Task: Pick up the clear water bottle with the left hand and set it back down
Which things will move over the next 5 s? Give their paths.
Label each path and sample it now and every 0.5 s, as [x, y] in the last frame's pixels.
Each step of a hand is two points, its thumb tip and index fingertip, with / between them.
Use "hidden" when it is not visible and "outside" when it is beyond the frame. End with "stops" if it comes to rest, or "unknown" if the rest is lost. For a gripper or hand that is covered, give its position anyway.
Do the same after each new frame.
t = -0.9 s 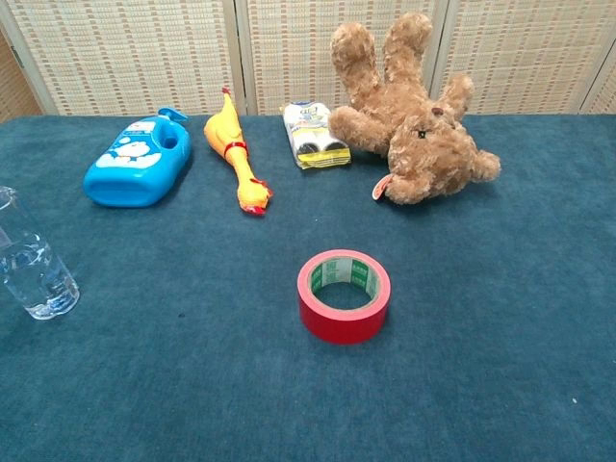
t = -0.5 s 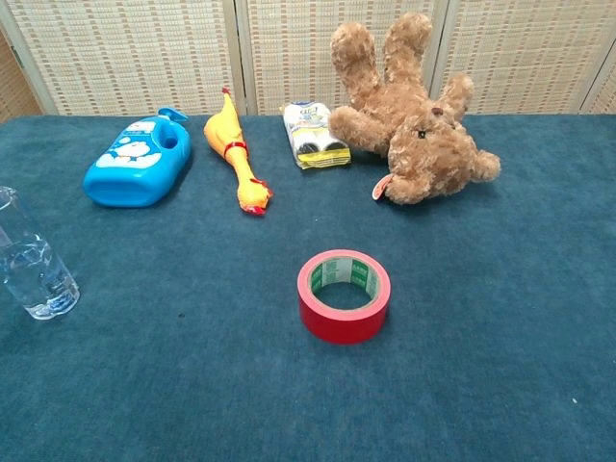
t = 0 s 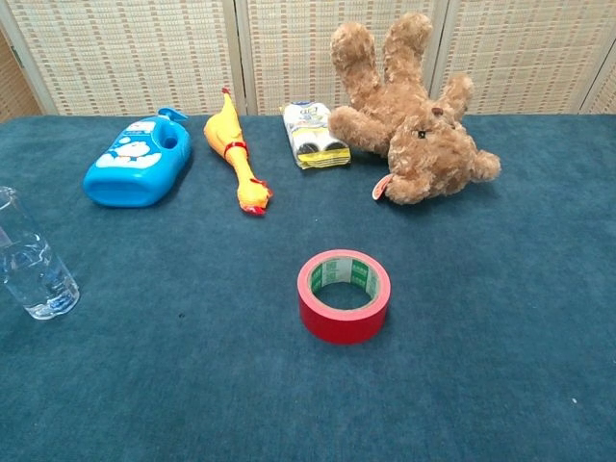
clear water bottle: [26, 254] [29, 250] [30, 253] [41, 246] [17, 218] [2, 177] [15, 164] [11, 165] [12, 170] [16, 185] [2, 189]
left black robot hand: outside outside [6, 267]/[27, 195] [37, 244]/[53, 192] [24, 204]/[34, 174] [8, 173]/[13, 142] [2, 148]/[11, 120] [4, 159]/[14, 133] [8, 157]/[15, 136] [12, 157]/[17, 137] [17, 195]/[20, 164]

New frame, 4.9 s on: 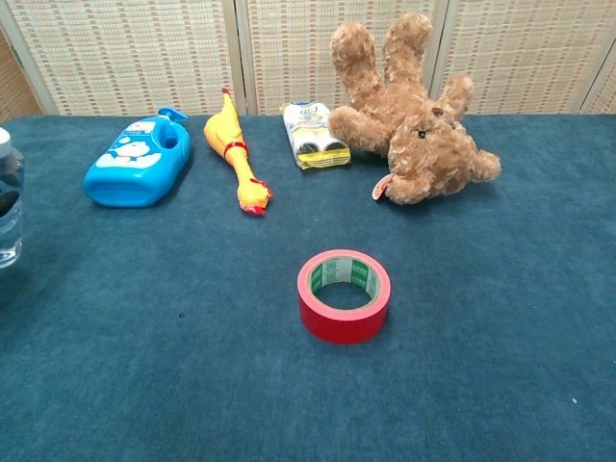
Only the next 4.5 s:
clear water bottle: [3, 198] [0, 151] [1, 150] [6, 189] [12, 220] [11, 226] [9, 230] [6, 237] [6, 235] [8, 232]

